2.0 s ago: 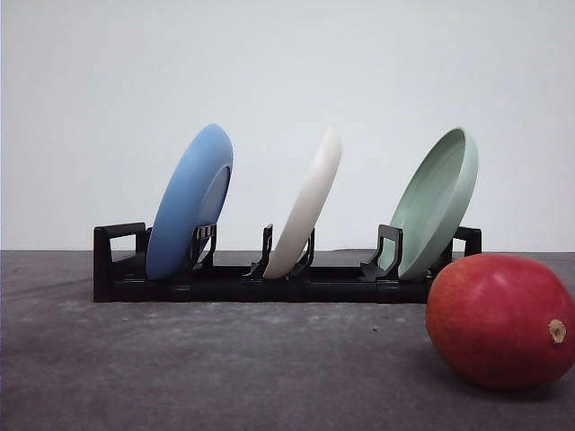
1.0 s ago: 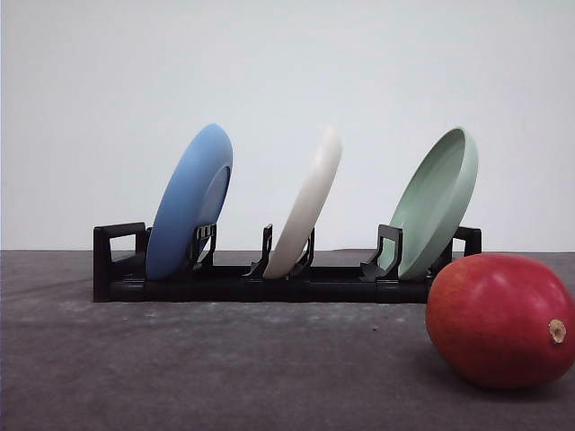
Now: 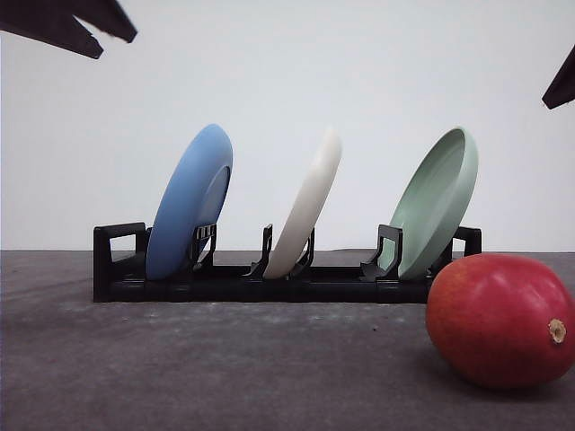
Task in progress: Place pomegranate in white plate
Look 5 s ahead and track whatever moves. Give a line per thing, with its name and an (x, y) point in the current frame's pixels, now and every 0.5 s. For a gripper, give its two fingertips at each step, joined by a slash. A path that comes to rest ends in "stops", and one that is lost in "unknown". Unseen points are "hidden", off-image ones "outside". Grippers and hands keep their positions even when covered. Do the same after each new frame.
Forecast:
white plate: (305, 203) (305, 203) (305, 203) (305, 203) (305, 203) (303, 190) (299, 165) (292, 124) (268, 63) (201, 110) (222, 206)
robot's left gripper: (115, 49)/(138, 36) (215, 45)/(237, 30) (287, 136)/(316, 131) (320, 185)/(348, 186) (330, 192)/(342, 193) (337, 192)/(338, 192) (332, 134)/(333, 134) (325, 63)/(326, 63) outside (213, 39)/(214, 38) (228, 222)/(228, 223)
robot's right gripper: (543, 98)/(573, 112) (532, 76)/(561, 91) stops

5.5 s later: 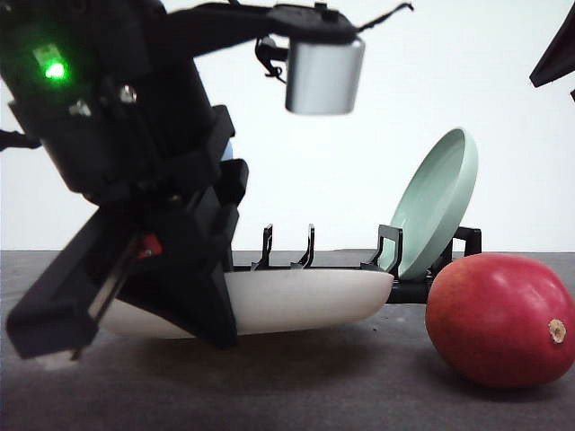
white plate: (244, 303) (238, 344) stops
red pomegranate: (501, 321) (501, 321) (501, 321) (501, 321) (501, 321) (501, 321) (504, 289) (373, 222) (326, 255) (280, 288) (261, 302)
robot's left gripper: (236, 339)/(235, 344) (250, 333)/(243, 377) (157, 188)/(176, 181) (42, 150)/(74, 142) (38, 144)/(71, 134) stops
robot's right gripper: (532, 76)/(562, 91) (532, 76)/(561, 91) (532, 76)/(562, 91) (531, 92)/(561, 110) (492, 197)/(550, 228) (434, 300)/(510, 328) (440, 294)/(498, 314) (302, 229)/(352, 249) (206, 292)/(261, 304) (188, 302)/(264, 316) (222, 142)/(285, 169)

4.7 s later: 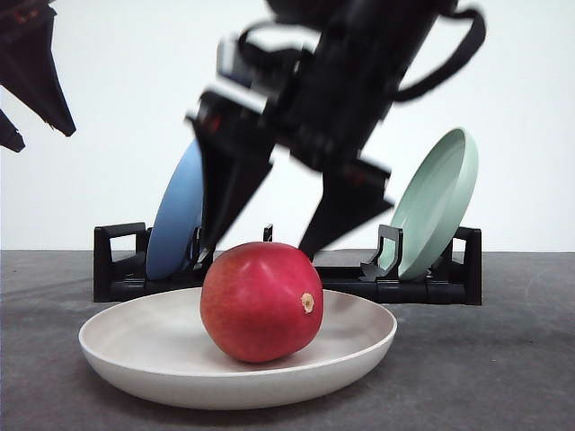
robot's left gripper: (38, 144)/(70, 134) (38, 144)/(70, 134) (38, 144)/(70, 134) (53, 141)/(53, 141) (49, 145)/(49, 145) outside outside outside stops
robot's right gripper: (199, 250)/(270, 266) (286, 142)/(344, 168) (431, 156)/(485, 183) (479, 169)/(480, 169) (478, 166)/(479, 167) (478, 166)/(479, 167) (478, 166)/(479, 167) (478, 166)/(479, 166) (470, 151)/(471, 151) (493, 141)/(494, 141) outside

